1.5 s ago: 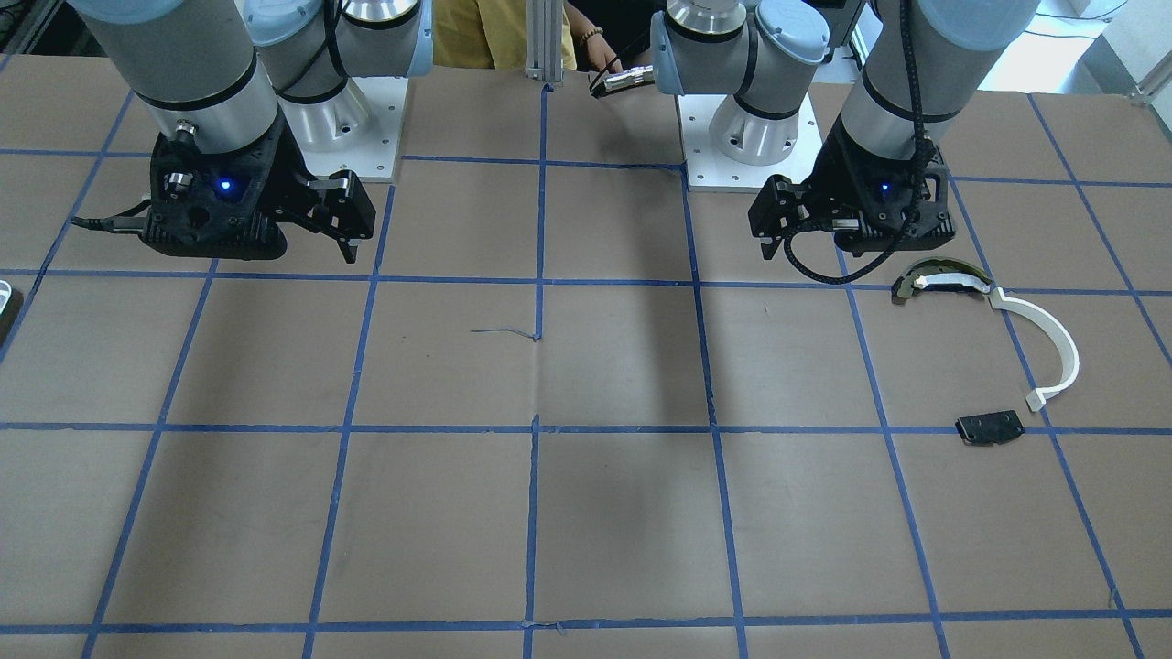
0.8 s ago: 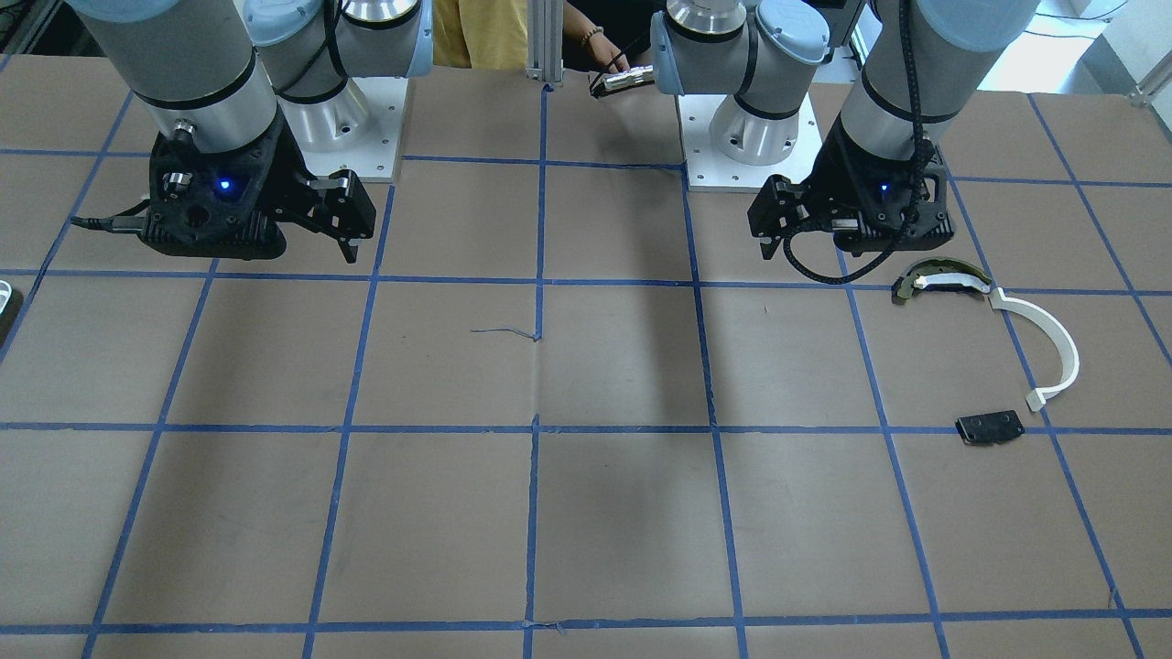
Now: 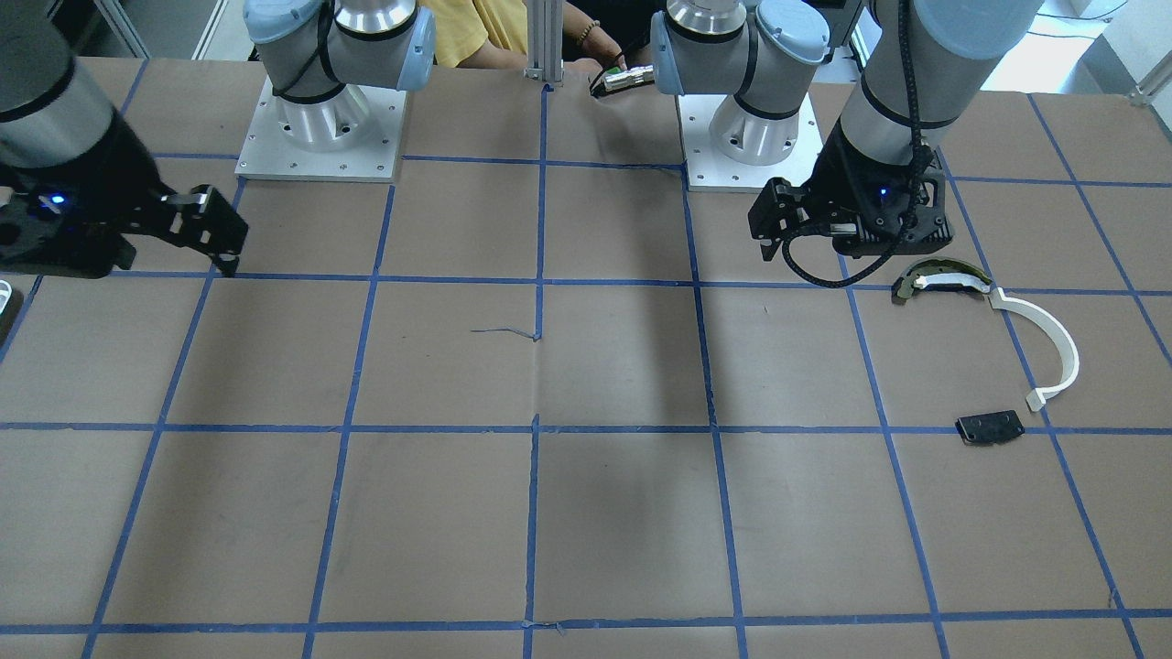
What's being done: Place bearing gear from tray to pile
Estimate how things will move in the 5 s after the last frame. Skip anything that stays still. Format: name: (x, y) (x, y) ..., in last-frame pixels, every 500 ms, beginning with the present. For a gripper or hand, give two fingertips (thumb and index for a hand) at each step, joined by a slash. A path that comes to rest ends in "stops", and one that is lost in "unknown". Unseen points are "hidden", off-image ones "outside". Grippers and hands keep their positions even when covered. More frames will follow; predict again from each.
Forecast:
human hand: (621, 59)/(610, 70) (619, 60)/(608, 71) (618, 62)/(607, 73) (614, 59)/(610, 68) (609, 54)/(616, 59) (604, 51)/(619, 54) stops
robot's right gripper: (225, 269)/(130, 261) (50, 333)/outside outside outside outside outside outside outside outside outside outside

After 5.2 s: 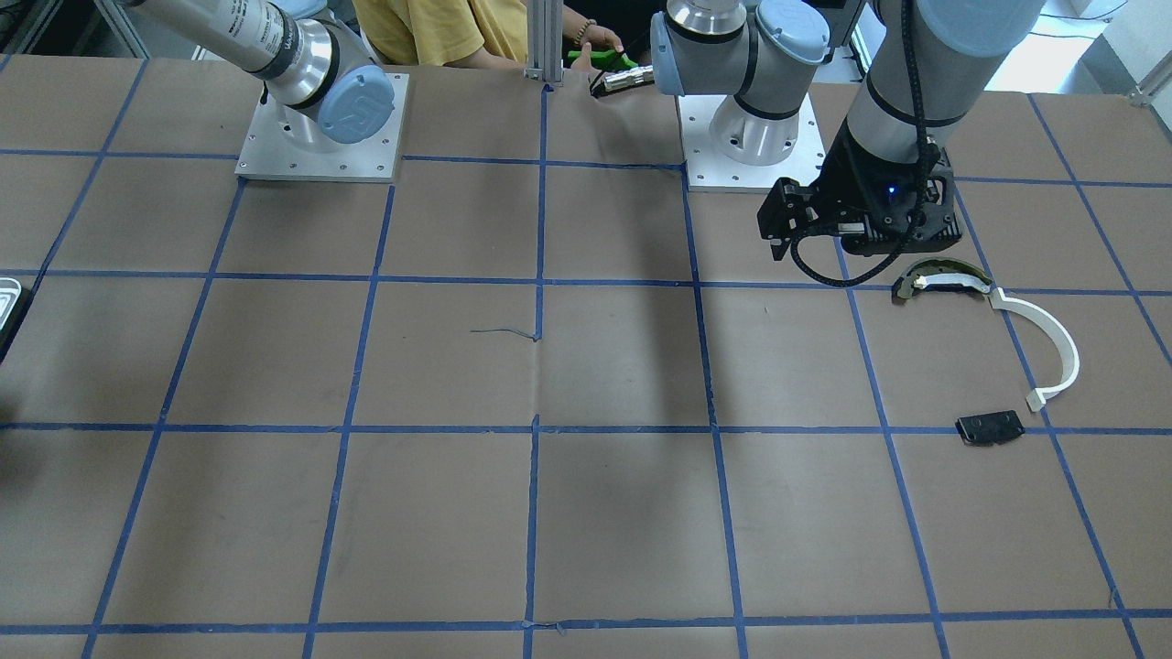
robot's left gripper: (856, 251)/(776, 255) (853, 253)/(773, 257) (849, 254)/(769, 256) (851, 257)/(771, 260) (859, 260)/(779, 265) (849, 292)/(772, 297) (847, 315)/(769, 319) (838, 324)/(761, 327) (760, 360)/(684, 354) (681, 402)/(612, 388) (642, 402)/(579, 385)
robot's right gripper: outside outside (80, 421)/(56, 426) (297, 410)/(276, 411) (468, 381)/(450, 379) (581, 384)/(565, 381) (607, 393)/(574, 387) (555, 423)/(493, 410) (424, 419)/(351, 411) (285, 424)/(201, 418) (137, 408)/(43, 405)

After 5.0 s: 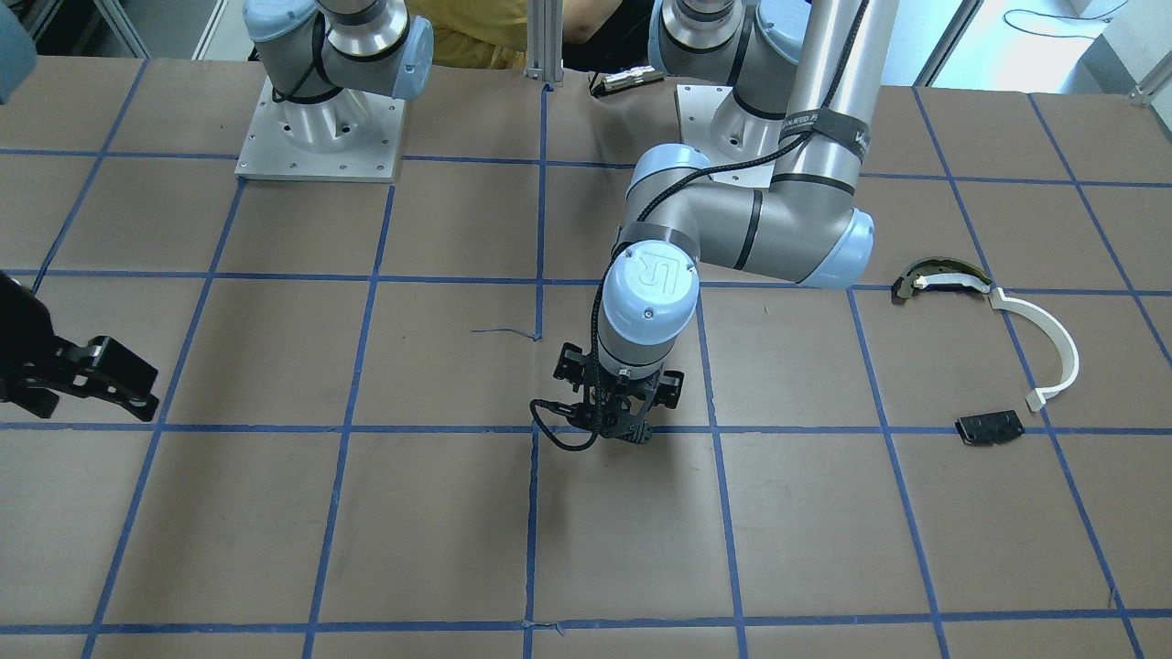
robot's left gripper: (644, 402)/(580, 386) (633, 399)/(573, 382) (627, 395)/(574, 379) (618, 394)/(581, 383) (607, 393)/(591, 389) (639, 404)/(622, 400) (826, 409)/(808, 408) (971, 386)/(954, 386) (988, 366)/(972, 367) stops
robot's right gripper: (148, 410)/(55, 407) (11, 382)/outside outside outside outside outside outside outside outside outside outside

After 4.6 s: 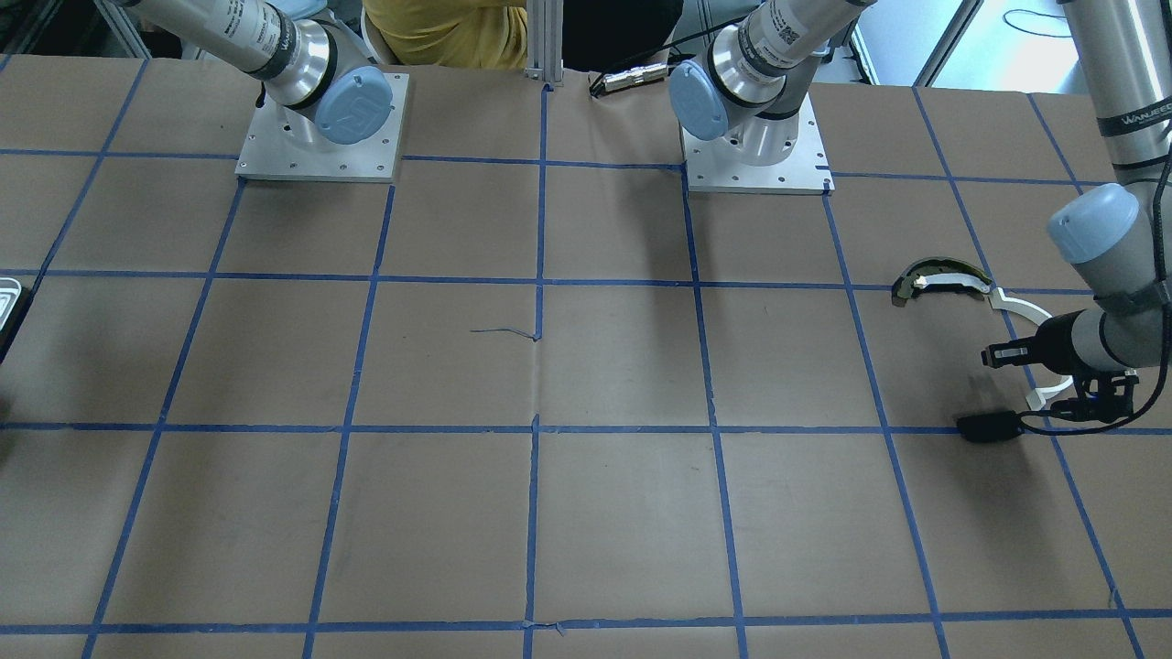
robot's left gripper: (995, 356)/(980, 358) (990, 358)/(975, 360) (1003, 354)/(967, 358) (1029, 360)/(973, 368) (1035, 388)/(974, 397) (1023, 393)/(956, 400) (943, 407)/(872, 413) (893, 413)/(819, 417) (864, 412)/(790, 412) (740, 391)/(668, 383) (661, 378)/(597, 366)
robot's right gripper: outside outside outside outside (240, 411)/(222, 406) (450, 376)/(434, 372) (563, 363)/(548, 360) (615, 355)/(592, 349) (530, 394)/(468, 379) (296, 391)/(224, 379) (209, 323)/(129, 308)

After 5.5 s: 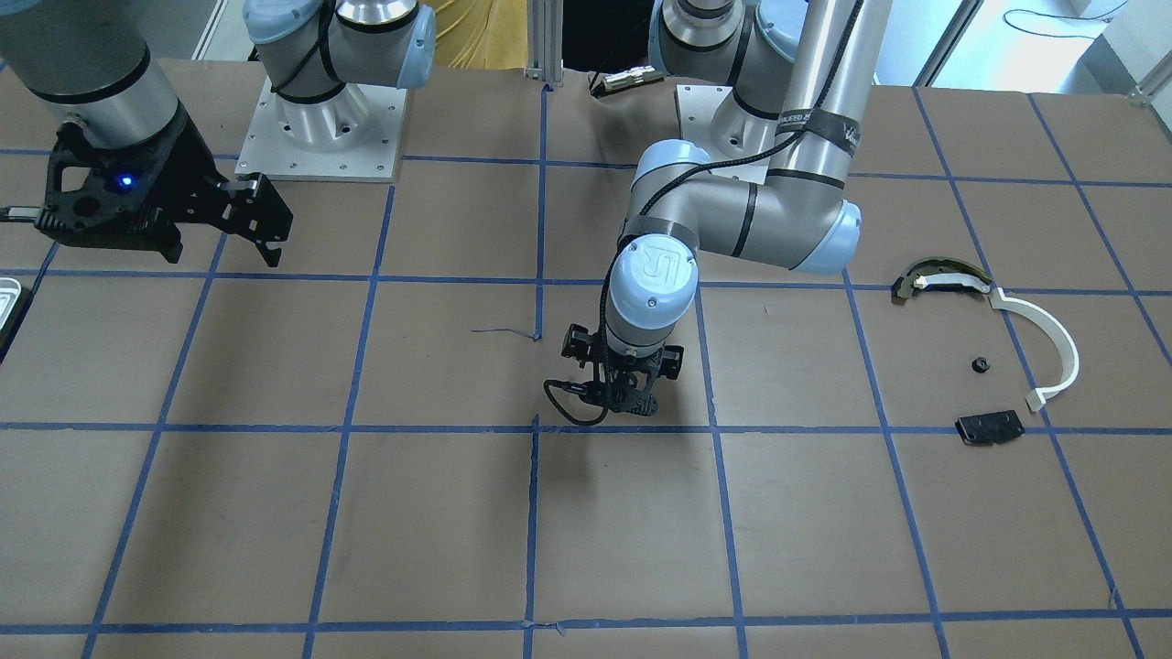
robot's left gripper: (645, 374)/(585, 361) (642, 373)/(588, 362) (637, 373)/(593, 364) (625, 368)/(609, 364) (668, 384)/(651, 382) (868, 399)/(851, 399) (971, 368)/(956, 370) (964, 360)/(950, 363) (970, 355)/(956, 358) (973, 358)/(959, 360) (984, 355)/(958, 360)
robot's right gripper: (270, 261)/(180, 257) (286, 276)/(187, 280) (305, 277)/(208, 282) (304, 276)/(207, 281) stops

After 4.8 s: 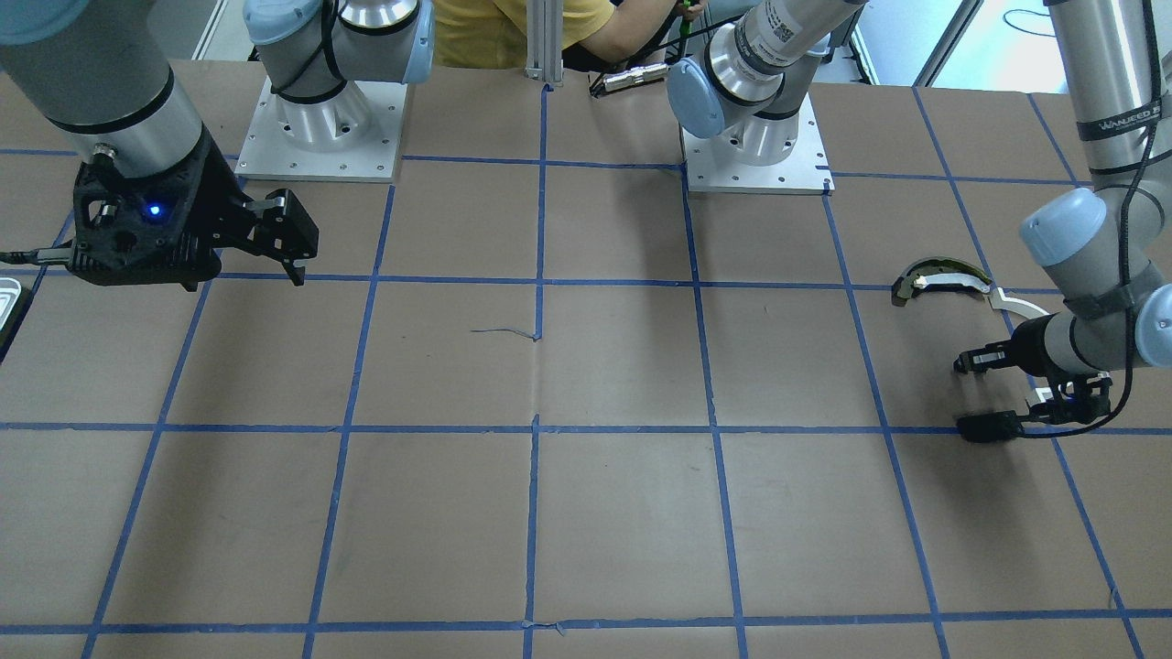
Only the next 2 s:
robot's left gripper: (978, 357)/(960, 360) (1005, 355)/(960, 364) (1044, 378)/(971, 385) (974, 334)/(889, 338) (869, 285)/(783, 281)

